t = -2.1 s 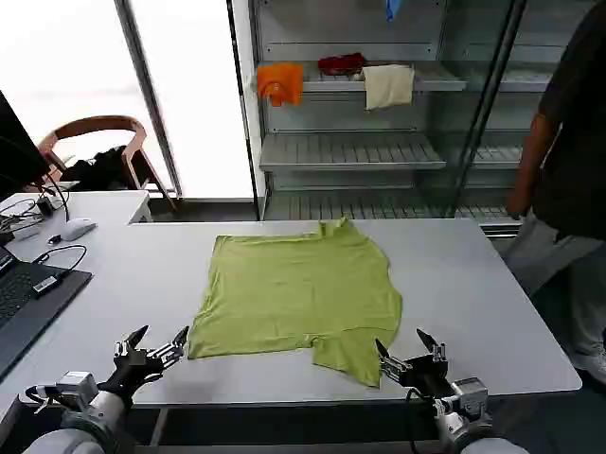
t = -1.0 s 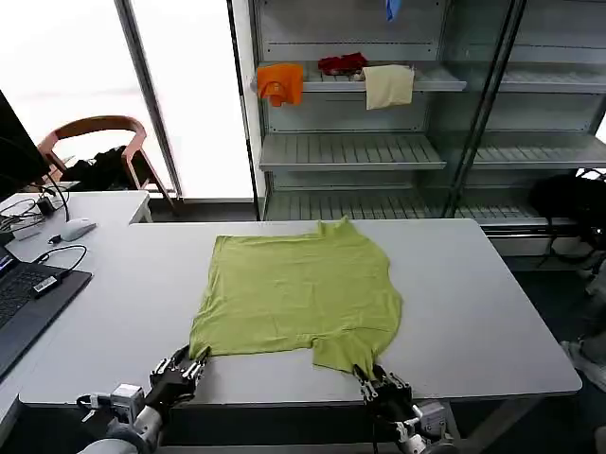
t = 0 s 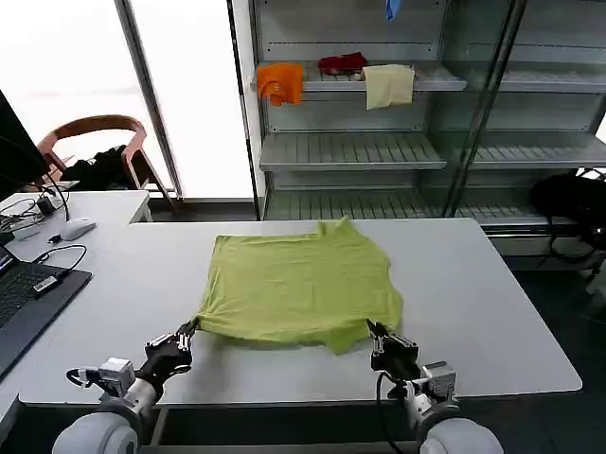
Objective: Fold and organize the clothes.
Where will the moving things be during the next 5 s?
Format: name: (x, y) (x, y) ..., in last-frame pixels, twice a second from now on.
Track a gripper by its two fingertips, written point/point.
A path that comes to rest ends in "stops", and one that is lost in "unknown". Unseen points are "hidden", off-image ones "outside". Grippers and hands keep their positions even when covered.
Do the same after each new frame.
green T-shirt: (302, 287) (301, 281) (301, 276) (300, 270) (300, 270) (300, 270) (301, 271) (303, 272) (296, 282) (283, 308) (281, 327)
robot's left gripper: (198, 314)/(198, 314) (201, 293)/(201, 293) (187, 286)/(219, 287) (183, 271)/(215, 272) (189, 281)/(221, 283) (189, 290)/(220, 292) (208, 301)/(208, 301) (210, 304)/(210, 304) (196, 315)/(196, 315) (161, 349)/(165, 349) (132, 350)/(171, 353)
robot's right gripper: (367, 298)/(367, 298) (360, 267)/(360, 267) (343, 255)/(373, 249) (348, 240)/(378, 236) (368, 261)/(399, 256) (378, 287)/(402, 283) (389, 291)/(389, 291) (387, 289)/(387, 289) (378, 308)/(378, 308) (380, 344)/(380, 344) (366, 334)/(402, 326)

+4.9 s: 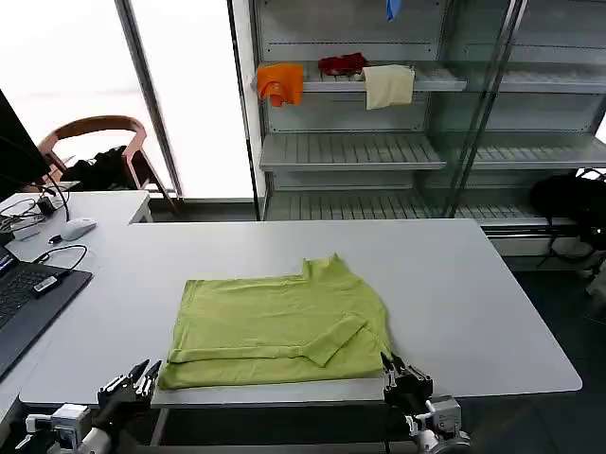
green T-shirt: (281, 327) (281, 327) (281, 327) (281, 327) (281, 327) (281, 327) (281, 327) (281, 327) (281, 328) (282, 337) (282, 344)
robot's left gripper: (134, 356)/(172, 358) (140, 308)/(176, 310) (159, 270)/(190, 271) (162, 268)/(191, 269) (166, 272)/(194, 274) (182, 278)/(200, 280) (197, 282)/(197, 282) (196, 278)/(196, 278) (189, 276)/(189, 276) (190, 299)/(190, 299) (195, 322)/(195, 322)
robot's right gripper: (368, 343)/(404, 334) (349, 288)/(383, 279) (336, 256)/(365, 249) (322, 246)/(349, 241) (314, 250)/(341, 245) (313, 254)/(336, 249) (324, 253)/(324, 253) (327, 248)/(327, 248) (337, 248)/(337, 248) (343, 281)/(343, 281) (339, 308)/(359, 302)

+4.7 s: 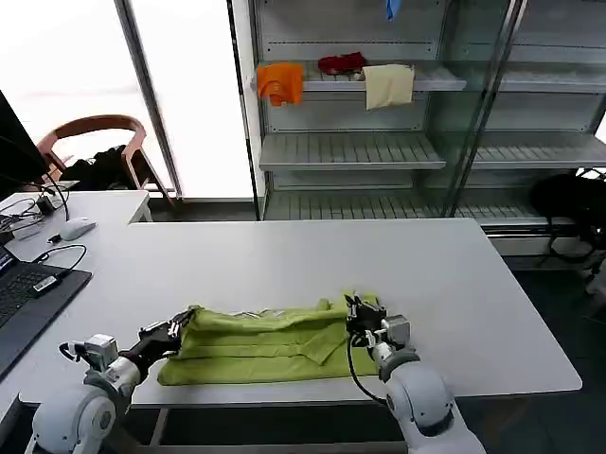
green T-shirt: (282, 343) (282, 345) (282, 346) (282, 346) (283, 346) (285, 346) (265, 343) (230, 338) (175, 328) (208, 335) (218, 336)
robot's left gripper: (194, 311)/(194, 311) (185, 324)/(195, 326) (167, 321)/(200, 326) (166, 328)/(199, 328) (168, 336)/(197, 332) (184, 339)/(185, 339) (182, 330)/(182, 330) (126, 301)/(126, 301) (96, 276)/(97, 276) (202, 289)/(203, 289) (245, 307)/(247, 308)
robot's right gripper: (346, 295)/(346, 295) (338, 313)/(369, 303) (357, 310)/(389, 299) (366, 271)/(400, 263) (376, 251)/(411, 244) (382, 249)/(416, 241) (385, 249)/(420, 242) (391, 251)/(426, 243) (387, 257)/(421, 249) (388, 262)/(421, 255) (387, 262)/(420, 255)

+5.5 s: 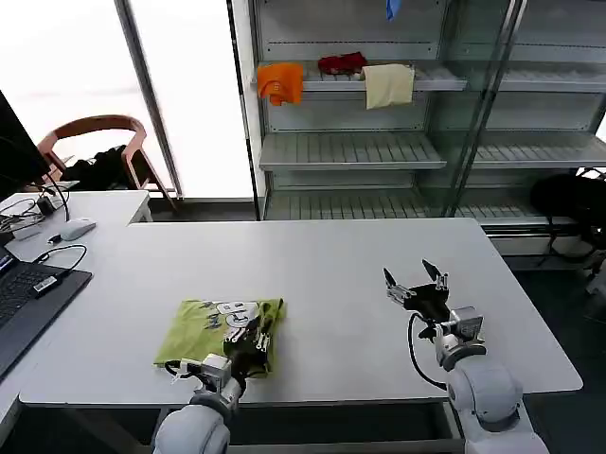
green T-shirt: (221, 337) (221, 337) (221, 337) (222, 337) (225, 337) (228, 337) (227, 336) (154, 321) (110, 304) (135, 304) (175, 309)
robot's left gripper: (251, 315)/(284, 323) (260, 310)/(293, 315) (171, 301)/(204, 301) (157, 316)/(189, 314) (173, 322)/(188, 321) (185, 325)/(185, 325) (187, 322)/(187, 322) (121, 295)/(121, 295) (83, 257)/(83, 257) (212, 298)/(213, 299) (239, 276)/(270, 291)
robot's right gripper: (385, 262)/(418, 254) (383, 262)/(416, 254) (379, 261)/(412, 253) (379, 262)/(412, 254) (378, 263)/(412, 254) (379, 263)/(413, 254) (381, 262)/(415, 253) (382, 259)/(416, 251) (387, 265)/(420, 257) (404, 271)/(437, 264) (392, 269)/(425, 263)

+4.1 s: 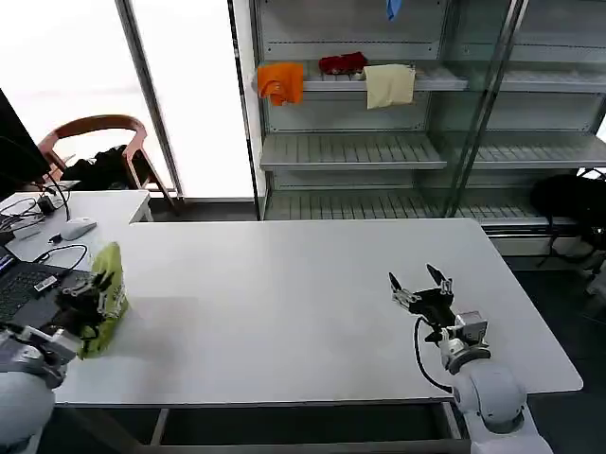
green T-shirt: (103, 301) (143, 305) (183, 310) (223, 314) (223, 314) (222, 314) (219, 314) (230, 313) (251, 311) (296, 306) (313, 305)
robot's left gripper: (107, 268)/(108, 269) (226, 295)/(227, 296) (242, 275)/(275, 287) (212, 263)/(246, 266) (186, 272)/(219, 270) (181, 274)/(214, 271) (177, 274)/(210, 271) (174, 276)/(206, 272) (175, 274)/(208, 270) stops
robot's right gripper: (391, 267)/(424, 260) (404, 271)/(437, 265) (385, 270)/(418, 263) (302, 284)/(332, 281) (251, 298)/(280, 297) (243, 304)/(272, 304) (250, 306)/(253, 306) (258, 301)/(258, 301) (290, 296)/(290, 296) (340, 288)/(340, 288) (352, 289)/(381, 283)

